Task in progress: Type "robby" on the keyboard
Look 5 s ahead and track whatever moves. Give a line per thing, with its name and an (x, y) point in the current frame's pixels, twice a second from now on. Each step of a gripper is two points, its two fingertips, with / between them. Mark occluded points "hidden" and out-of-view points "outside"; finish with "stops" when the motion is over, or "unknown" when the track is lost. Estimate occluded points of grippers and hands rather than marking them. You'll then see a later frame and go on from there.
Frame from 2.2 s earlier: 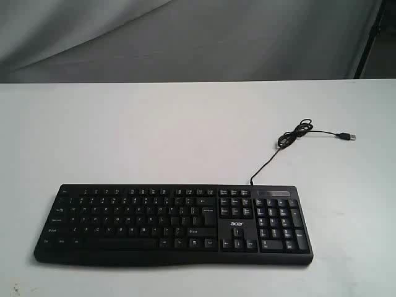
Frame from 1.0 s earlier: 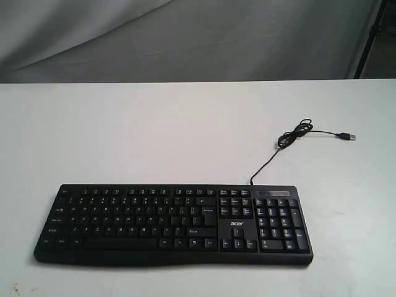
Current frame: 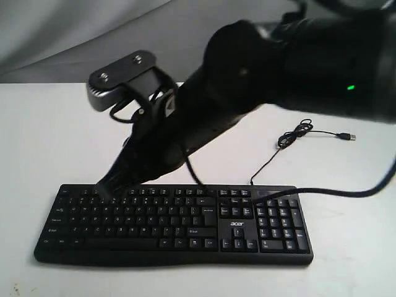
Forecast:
robot's right gripper: (127, 168)/(127, 168) (92, 180)/(92, 180) (95, 194)/(95, 194) (100, 200)/(100, 200) (97, 203)/(97, 203) (101, 205)/(101, 205) (102, 204)/(102, 204) (150, 193)/(150, 193) (158, 200)/(158, 200) (158, 203)/(158, 203) (158, 204)/(158, 204)

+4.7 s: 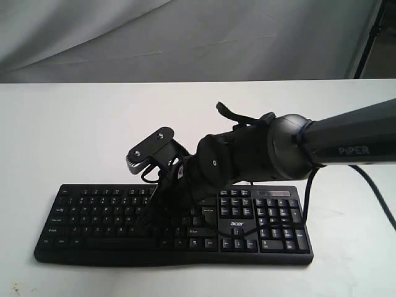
robot's right gripper: (158, 202)/(158, 202) (158, 204)/(158, 204) (130, 199)/(130, 199) (116, 223)/(116, 223) (116, 227)/(116, 227) (113, 222)/(113, 222) (116, 220)/(116, 220) (120, 194)/(120, 194) (124, 202)/(124, 202) (126, 206)/(126, 206) (119, 187)/(119, 187)

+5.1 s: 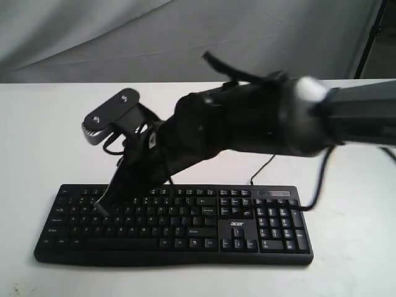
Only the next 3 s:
robot's right gripper: (124, 177)/(124, 177) (220, 197)/(220, 197) (295, 183)/(295, 183) outside outside stops

